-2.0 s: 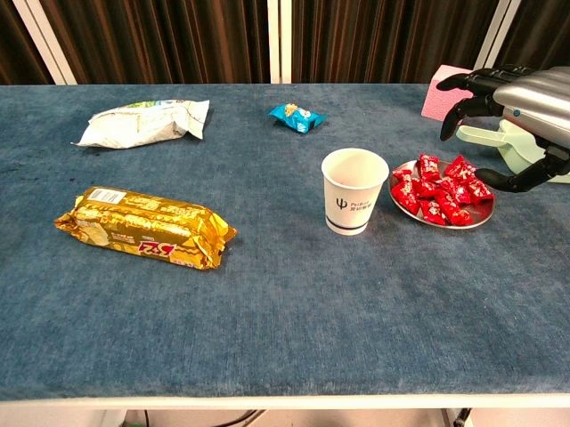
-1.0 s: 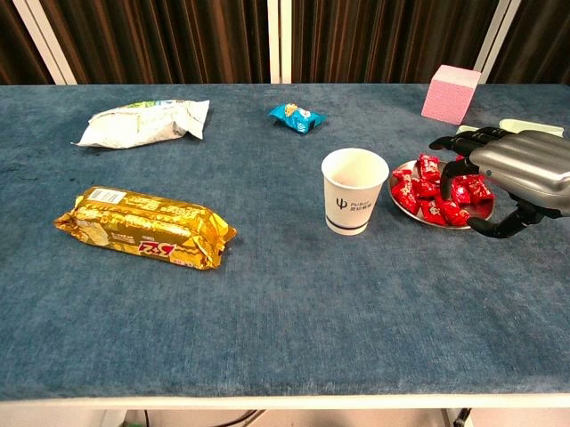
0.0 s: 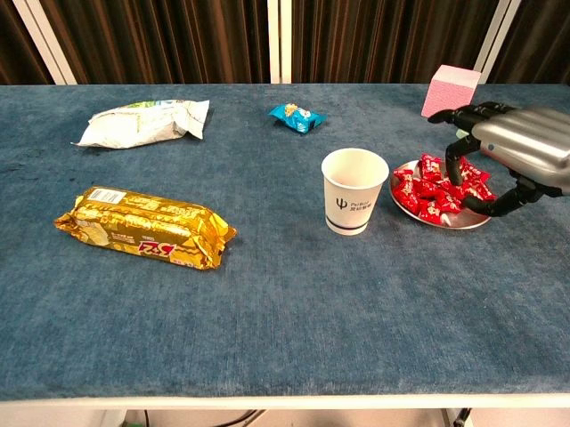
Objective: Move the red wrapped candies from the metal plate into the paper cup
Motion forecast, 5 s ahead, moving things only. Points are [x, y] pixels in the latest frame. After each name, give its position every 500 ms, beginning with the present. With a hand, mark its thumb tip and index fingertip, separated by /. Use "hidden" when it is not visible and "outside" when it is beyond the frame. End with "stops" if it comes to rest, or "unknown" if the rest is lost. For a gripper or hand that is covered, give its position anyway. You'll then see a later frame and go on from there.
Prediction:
red wrapped candy: [459, 190] [393, 134] [355, 192] [355, 192] [355, 192] [355, 192] [355, 192] [355, 192] [355, 192] hidden hidden
red wrapped candy: [458, 192] [458, 192] [458, 192] [458, 192] [459, 194] [468, 193] [465, 171] [407, 128] [361, 153] [346, 190] [346, 190]
silver and black robot hand: [464, 201]/[456, 183] [390, 141]/[383, 125] [372, 171]/[326, 63] [474, 208]/[440, 144] [470, 210]/[447, 173] [466, 207]/[457, 185] [458, 182]/[456, 163] [401, 141]/[400, 122] [373, 159]/[359, 130] [434, 159]/[398, 67] [493, 191]/[466, 156]

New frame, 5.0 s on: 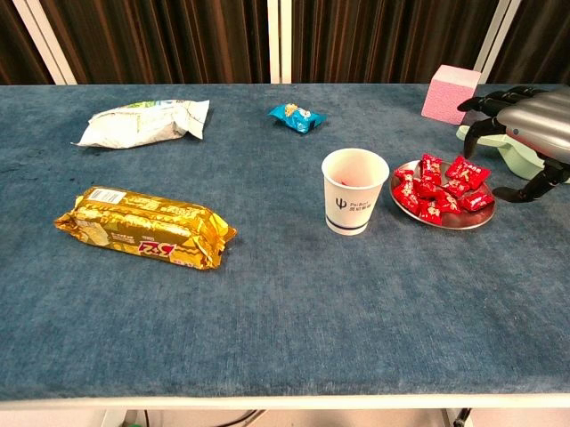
red wrapped candy: [476, 200] [476, 200] [476, 200] [481, 205] [443, 166] [393, 146] [360, 170] [346, 180] stops
red wrapped candy: [455, 188] [455, 188] [455, 188] [455, 188] [455, 188] [455, 188] [455, 188] [455, 188] [455, 189] [459, 190] [470, 184]
silver and black robot hand: [493, 191]/[466, 156] [486, 209]/[465, 181] [482, 209]/[466, 191] [478, 211]/[469, 197] [442, 173]/[434, 157] [414, 148]/[398, 119] [431, 159]/[399, 98] [461, 187]/[426, 132] [468, 206]/[439, 169] [467, 206]/[446, 183] [463, 195]/[457, 182]

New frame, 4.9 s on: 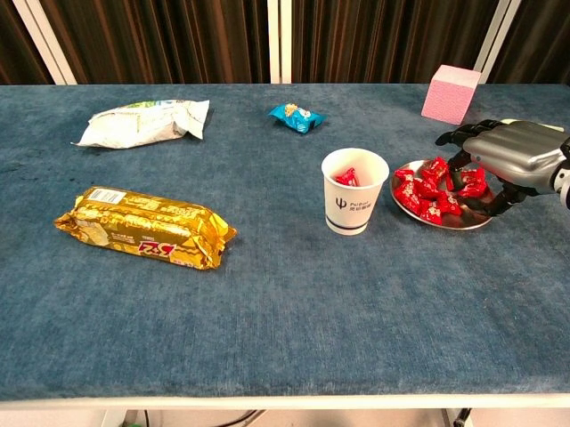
red wrapped candy: [471, 189] [466, 163] [395, 150] [349, 154] [343, 182] stops
red wrapped candy: [427, 188] [428, 187] [428, 187] [428, 187] [428, 187] [428, 187] [427, 186] [426, 186] [425, 188] [429, 175] [391, 141]
red wrapped candy: [471, 176] [460, 179] [460, 179] [460, 179] [460, 179] [459, 179] [458, 179] [456, 179] [455, 180] [458, 179] [460, 179]
silver and black robot hand: [464, 201]/[458, 187] [459, 172]/[454, 163] [387, 161]/[382, 151] [354, 157]/[337, 133] [409, 155]/[360, 76] [452, 173]/[423, 135] [442, 187]/[420, 158] [436, 197]/[419, 174] [435, 197]/[421, 178] [438, 180]/[427, 163] [401, 147]/[389, 129]

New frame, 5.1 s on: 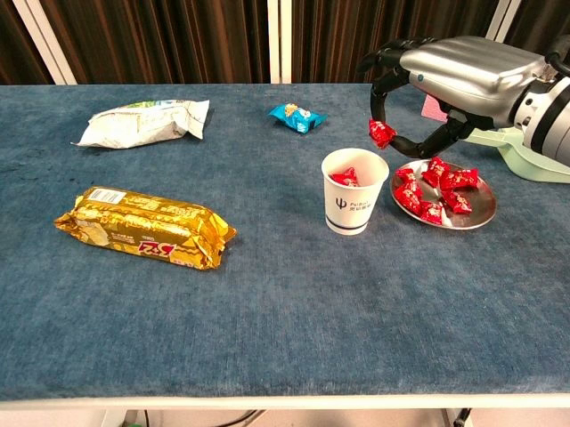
red wrapped candy: [381, 133] [354, 173] [359, 172] stops
red wrapped candy: [431, 213] [431, 213] [431, 213] [431, 213] [431, 213] [434, 215] [441, 214] [435, 196] [400, 143] [354, 167] [346, 171]
silver and black robot hand: [391, 140]/[379, 122] [370, 164]/[321, 98] [433, 171]/[394, 118] [456, 206]/[428, 177] [445, 218]/[421, 196] [444, 219]/[424, 203] [451, 217]/[435, 204] [444, 198]/[433, 186] [413, 147]/[395, 125] [383, 163]/[335, 106] [443, 171]/[398, 120]

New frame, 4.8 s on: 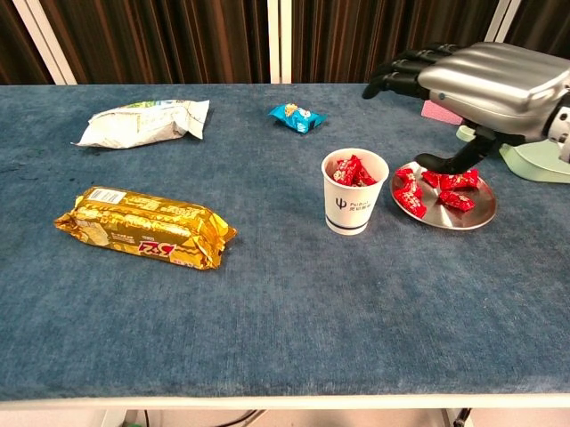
red wrapped candy: [457, 201] [457, 201] [457, 201] [457, 202] [462, 203] [452, 182] [399, 139] [355, 152] [345, 162] [338, 167] [338, 167]
silver and black robot hand: [416, 158]/[365, 96] [483, 191]/[448, 156] [478, 207]/[447, 180] [466, 215]/[440, 189] [465, 215]/[447, 193] [457, 194]/[444, 174] [402, 152]/[388, 133] [360, 165]/[344, 146] [399, 154]/[370, 123] [426, 161]/[392, 126] [432, 188]/[403, 160]

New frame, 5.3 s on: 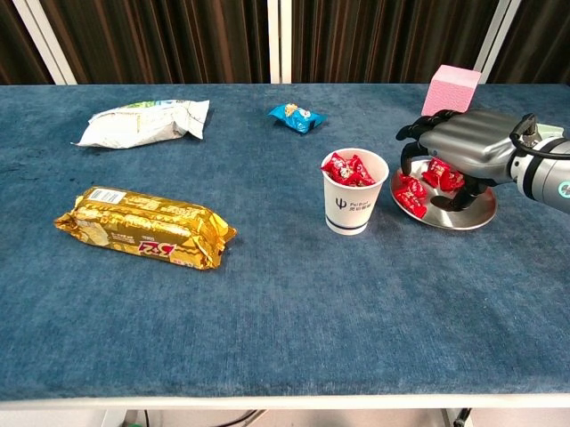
red wrapped candy: [412, 185] [425, 196] [429, 199] [421, 149] [384, 148] [373, 165] stops
silver and black robot hand: [432, 200]/[406, 174] [436, 205]/[418, 185] [438, 205]/[424, 189] [433, 158]/[417, 140] [397, 157]/[379, 138] [390, 168]/[357, 126] [423, 159]/[375, 91] [471, 160]/[441, 117] [483, 184]/[463, 161] [486, 193]/[456, 170] [490, 196]/[462, 174]

